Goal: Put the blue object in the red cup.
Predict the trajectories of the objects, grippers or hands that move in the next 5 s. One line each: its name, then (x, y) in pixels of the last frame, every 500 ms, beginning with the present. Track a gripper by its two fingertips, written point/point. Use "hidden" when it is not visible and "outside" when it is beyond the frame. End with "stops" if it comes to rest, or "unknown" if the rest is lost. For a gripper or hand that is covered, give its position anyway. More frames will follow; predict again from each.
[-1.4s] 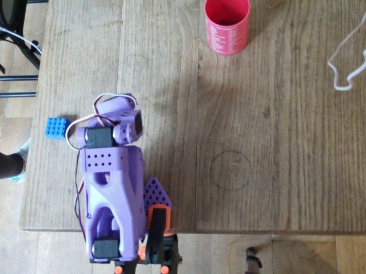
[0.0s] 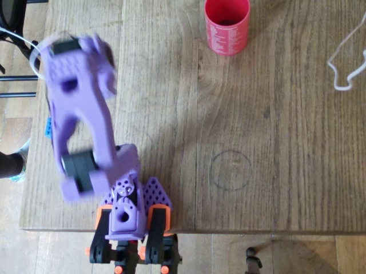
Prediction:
purple robot gripper: (95, 71)/(105, 67) (35, 93)/(53, 80) (38, 118)/(61, 100) (42, 131)/(66, 112) (44, 131)/(67, 112) (45, 132)/(67, 114) (49, 134)/(73, 116) (51, 136)/(73, 119) (54, 121)/(69, 108) (57, 64)/(73, 53) outside

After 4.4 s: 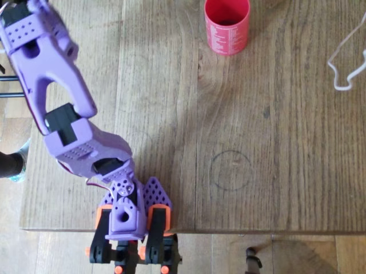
blue toy brick: hidden hidden hidden (222, 1) (226, 25) hidden hidden hidden hidden hidden hidden
purple robot gripper: (57, 64)/(73, 53) outside outside outside outside outside outside outside outside (126, 100)/(132, 100) (127, 101)/(132, 101)

